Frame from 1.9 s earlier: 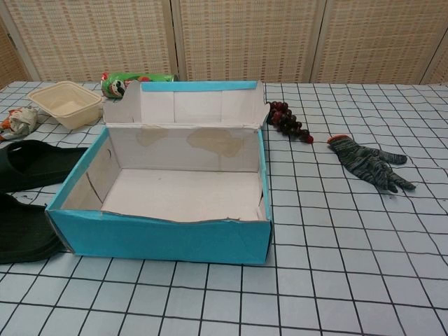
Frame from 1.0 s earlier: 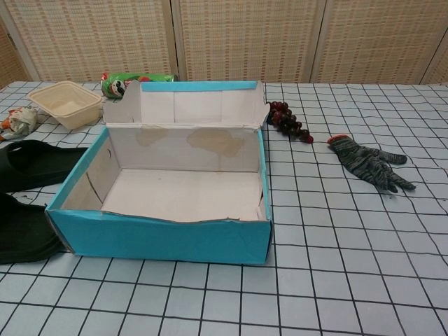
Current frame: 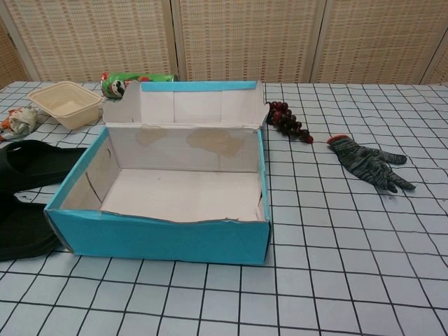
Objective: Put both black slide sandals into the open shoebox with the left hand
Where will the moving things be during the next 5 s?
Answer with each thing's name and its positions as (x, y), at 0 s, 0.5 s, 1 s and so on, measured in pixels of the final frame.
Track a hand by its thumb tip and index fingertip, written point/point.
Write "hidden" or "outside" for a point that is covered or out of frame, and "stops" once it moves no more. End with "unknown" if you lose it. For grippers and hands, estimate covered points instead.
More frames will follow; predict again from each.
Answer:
black slide sandal: (8, 225) (7, 186) (11, 127) (89, 135) (143, 134) (166, 126) (186, 120) (165, 139) (158, 150) (152, 164) (154, 188)
blue cardboard shoebox: (171, 181) (171, 181) (171, 181) (171, 181) (171, 181) (168, 181) (166, 181) (160, 181) (153, 180) (145, 179) (146, 180)
left robot hand: outside outside outside (56, 145)/(112, 120) (113, 136)/(154, 124) (144, 125)/(178, 116) (162, 120)/(193, 108) (144, 138)/(174, 127) (137, 156)/(166, 141) (130, 177)/(161, 154) (128, 201)/(168, 170)

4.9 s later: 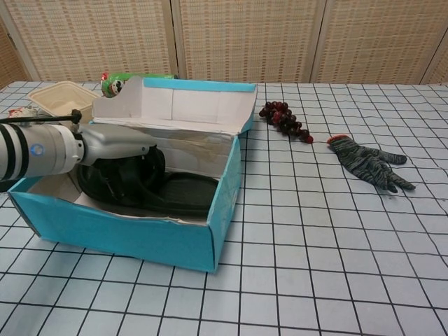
black slide sandal: (151, 188) (161, 188) (174, 189) (179, 190) stops
black slide sandal: (21, 165) (21, 165) (21, 165) (21, 165) (21, 165) (21, 165) (21, 165) (22, 164) (19, 143) (15, 101) (39, 90)
blue cardboard shoebox: (143, 179) (153, 183) (166, 185) (171, 186) stops
left robot hand: (126, 202)/(161, 175) (132, 199)/(188, 158) (145, 184)/(208, 137) (112, 137)/(158, 85) (46, 105)/(69, 50) (10, 136)/(28, 89) (0, 173)/(20, 136) (0, 174)/(17, 140) (0, 171)/(14, 142) outside outside

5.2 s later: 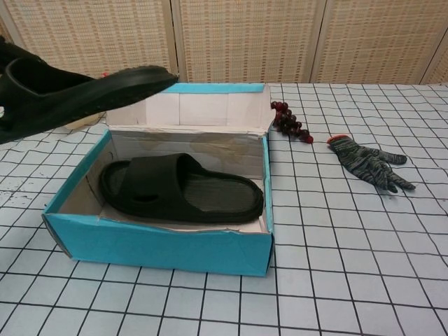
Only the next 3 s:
black slide sandal: (179, 190) (179, 190) (174, 192) (167, 191) (160, 184) (166, 181) (173, 179)
black slide sandal: (66, 99) (134, 150) (148, 180) (141, 203) (134, 213) (140, 209) (147, 203)
blue cardboard shoebox: (171, 186) (171, 186) (165, 187) (158, 187) (149, 183) (157, 179) (167, 176)
left robot hand: (0, 116)/(50, 71) (70, 164)/(125, 126) (89, 192)/(145, 157) (92, 215)/(143, 182) (92, 222)/(143, 192) (93, 212)/(146, 183) (91, 201)/(149, 173)

